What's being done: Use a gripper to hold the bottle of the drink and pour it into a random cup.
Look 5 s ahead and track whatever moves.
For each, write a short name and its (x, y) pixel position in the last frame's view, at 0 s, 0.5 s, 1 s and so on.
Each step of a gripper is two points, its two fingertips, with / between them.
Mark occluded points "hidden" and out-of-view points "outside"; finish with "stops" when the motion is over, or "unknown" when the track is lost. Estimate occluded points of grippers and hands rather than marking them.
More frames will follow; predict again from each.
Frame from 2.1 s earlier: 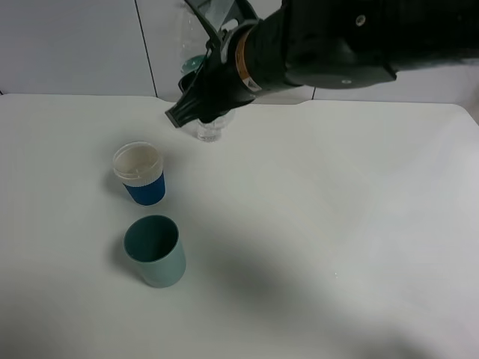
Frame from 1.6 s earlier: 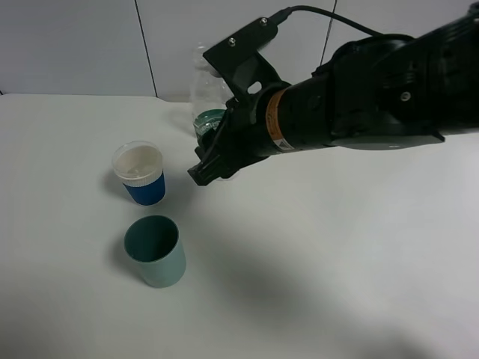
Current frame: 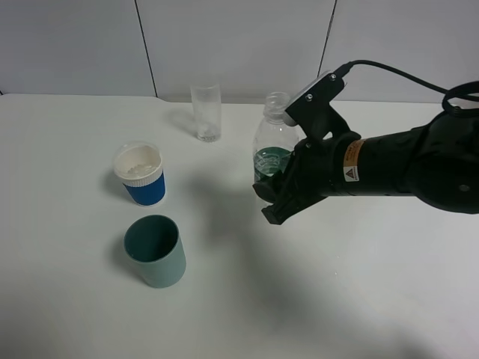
clear plastic bottle with green label: (275, 154) (299, 166) (319, 177) (316, 183) (313, 188) (311, 192) (310, 193) (310, 194) (315, 197) stops
black robot gripper: (254, 187)/(283, 161) (274, 196)/(303, 171) (290, 204)/(319, 180) (290, 209)/(318, 186) (290, 215)/(316, 192) (290, 217)/(315, 196) (289, 221)/(316, 195) (285, 225)/(319, 189) (286, 213)/(321, 177) (296, 188)/(337, 148) (309, 157)/(357, 116)

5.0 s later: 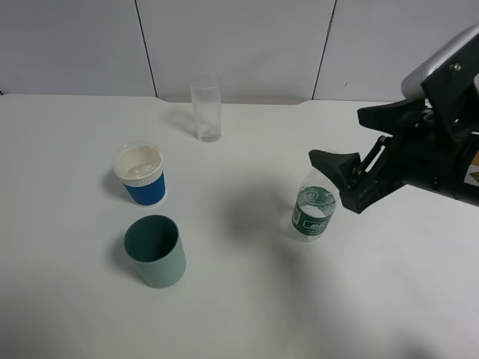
black robot gripper: (310, 154)/(358, 114) (360, 112)/(417, 71) outside outside outside outside outside outside outside outside outside

